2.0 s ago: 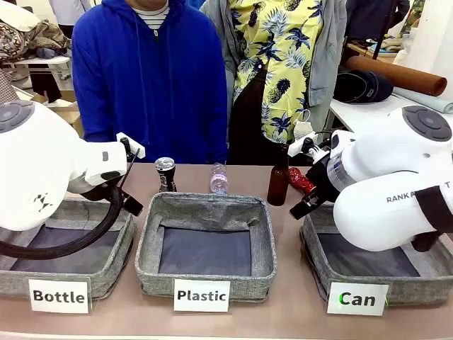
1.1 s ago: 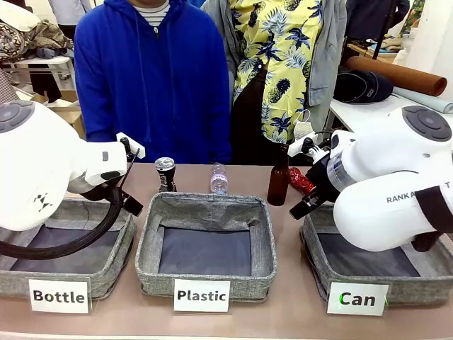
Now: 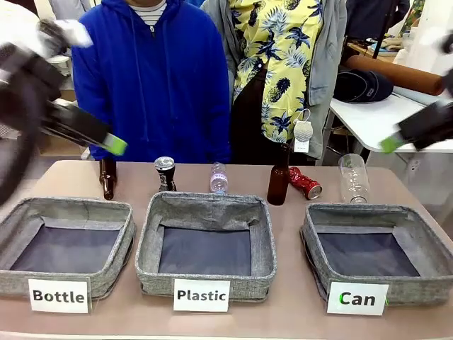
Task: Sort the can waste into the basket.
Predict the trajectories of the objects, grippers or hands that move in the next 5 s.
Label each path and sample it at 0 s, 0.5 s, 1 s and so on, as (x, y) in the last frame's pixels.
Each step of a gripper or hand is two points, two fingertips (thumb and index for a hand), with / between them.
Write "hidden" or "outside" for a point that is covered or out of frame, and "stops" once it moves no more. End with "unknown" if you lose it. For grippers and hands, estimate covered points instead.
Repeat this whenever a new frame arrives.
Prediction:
small plastic bottle with blue cap: (219, 180) (219, 180) (218, 180) (218, 166) (219, 175) (222, 204) (224, 232) (223, 254) (217, 253) stops
crushed red can: (304, 183) (304, 183) (304, 183) (304, 183) (304, 183) (304, 183) (304, 183) (304, 183) (304, 183) (308, 179) (327, 158)
hand on the right: outside (199, 127)/(200, 137) (204, 171)/(217, 173) (207, 173)/(225, 172) (207, 182)/(229, 181) (206, 207)/(234, 207) (207, 218)/(238, 217) (209, 179)/(234, 174) (209, 165)/(213, 168) outside outside
robot's left gripper: (123, 151)/(92, 143) outside outside outside outside outside stops
robot's right gripper: (410, 148)/(380, 148) outside outside outside (426, 149)/(396, 140) (414, 149)/(382, 145) (375, 142)/(346, 142) (329, 153)/(306, 157) (312, 177)/(291, 182) (302, 188)/(296, 189) (301, 184)/(299, 184)

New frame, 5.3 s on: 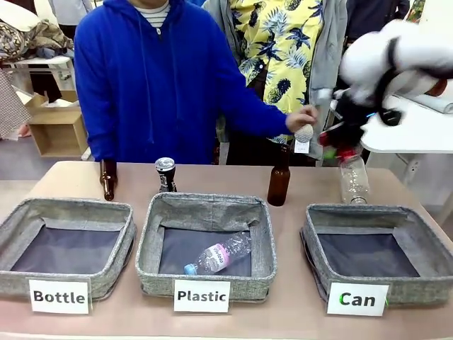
small plastic bottle with blue cap: (219, 254) (219, 254) (219, 254) (219, 254) (219, 254) (222, 257) (227, 262) (231, 265) stops
crushed red can: (338, 145) (451, 145) (451, 174) (427, 198) (404, 223) (387, 240) (375, 252) (366, 262) stops
large clear plastic bottle: (354, 181) (354, 181) (354, 181) (303, 136) (252, 92) (222, 118) (204, 191) (192, 249) (202, 247) stops
hand on the right: (312, 120)/(316, 114) (352, 151)/(359, 152) (338, 183)/(367, 171) (290, 149)/(321, 128) (242, 115)/(275, 85) (215, 127)/(246, 103) (201, 169)/(228, 162) (200, 191)/(220, 196) (241, 147)/(246, 144) outside outside
robot's right gripper: (328, 159)/(325, 159) outside outside (434, 195)/(442, 201) (411, 170)/(447, 193) (400, 180)/(432, 201) (394, 174)/(424, 190) (382, 164)/(388, 150) (369, 156)/(368, 125) (371, 162)/(370, 134) (371, 162)/(370, 134)

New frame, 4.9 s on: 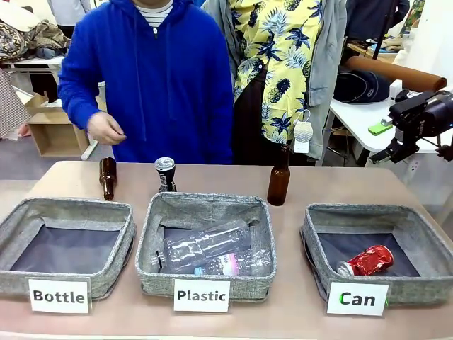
brown glass bottle: (108, 178) (110, 176) (95, 168) (77, 172) (86, 241) (89, 244) (89, 247) (81, 247) stops
brown glass bottle: (279, 177) (279, 177) (279, 177) (279, 177) (279, 177) (279, 177) (279, 177) (279, 177) (279, 177) (261, 163) (185, 114)
hand on the left: (123, 133)/(125, 138) (122, 163)/(109, 171) (109, 167)/(87, 180) (95, 169)/(69, 187) (105, 232)/(75, 253) (95, 218)/(78, 231) (99, 190)/(93, 196) (134, 152)/(133, 156) (149, 145)/(151, 150) (147, 143)/(148, 147) (147, 130)/(148, 135)
hand on the right: outside outside outside outside outside outside outside outside (262, 140)/(282, 139) (253, 148)/(260, 155) (174, 93)/(174, 100)
robot's left gripper: outside outside (3, 140)/outside outside outside outside outside outside (47, 171)/(40, 168) (82, 184)/(71, 178) (74, 164)/(73, 159)

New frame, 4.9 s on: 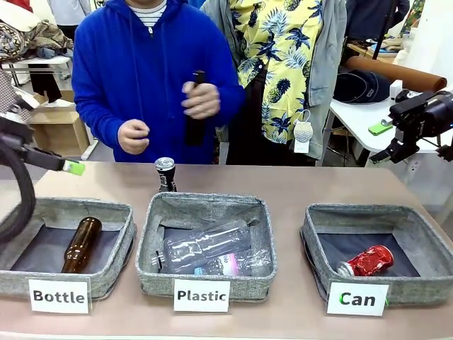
brown glass bottle: (196, 110) (141, 126) (68, 144) (25, 166) (32, 209) (45, 247) stops
hand on the left: (148, 130)/(147, 134) (145, 130)/(152, 140) (85, 142)/(78, 160) (50, 163)/(33, 184) (54, 205)/(22, 222) (44, 224)/(8, 233) (22, 202)/(12, 208) outside outside outside outside
hand on the right: (185, 88)/(184, 95) (127, 111)/(132, 118) (157, 128)/(156, 140) (190, 149)/(189, 159) (214, 164)/(216, 169) outside outside outside outside outside outside
robot's left gripper: (83, 174)/(77, 167) outside outside outside outside outside outside outside (8, 149)/outside (102, 157)/(95, 131) (104, 158)/(98, 132)

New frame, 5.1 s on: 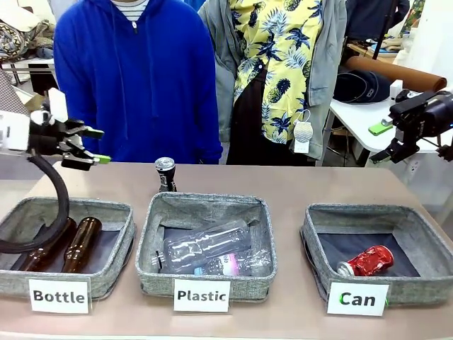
crushed black can: (166, 178) (166, 178) (166, 178) (166, 178) (166, 178) (162, 168) (150, 151) (100, 139) (169, 165) (273, 183) (378, 201)
robot's left gripper: (108, 160)/(103, 135) (127, 173)/(128, 153) (148, 184)/(149, 166) (162, 185)/(162, 168) (177, 176)/(177, 172) (179, 174)/(179, 174) (167, 142)/(168, 136) (107, 132)/(116, 125) (93, 143)/(105, 137) (232, 172)/(242, 162) (404, 209)/(405, 197)
robot's right gripper: (372, 162)/(371, 134) (372, 162)/(371, 134) (372, 162)/(371, 134) (372, 162)/(371, 134) (372, 162)/(371, 134) (372, 162)/(371, 134) (372, 162)/(371, 134) (372, 162)/(371, 134) (372, 162)/(371, 134) outside/(443, 157) outside

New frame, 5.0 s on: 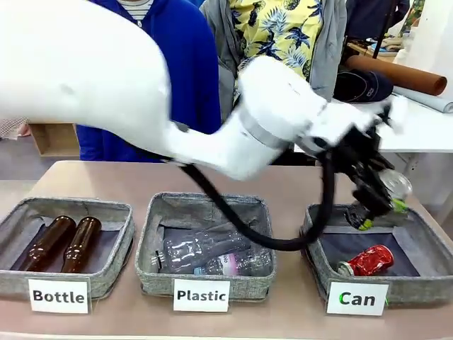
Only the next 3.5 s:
crushed red can: (366, 262) (366, 262) (370, 264) (377, 267) (381, 270) stops
crushed black can: (378, 201) (371, 204) (365, 224) (347, 239) (338, 243) stops
robot's left gripper: (404, 209)/(405, 197) (388, 213)/(385, 204) (398, 213)/(394, 198) (397, 213)/(392, 192) (374, 190)/(369, 172) (259, 150)/(254, 138) (79, 133)/(79, 143) (55, 139)/(55, 153)
robot's right gripper: outside outside outside outside outside (389, 166)/(381, 143) (324, 146)/(329, 119) (321, 143)/(327, 115)

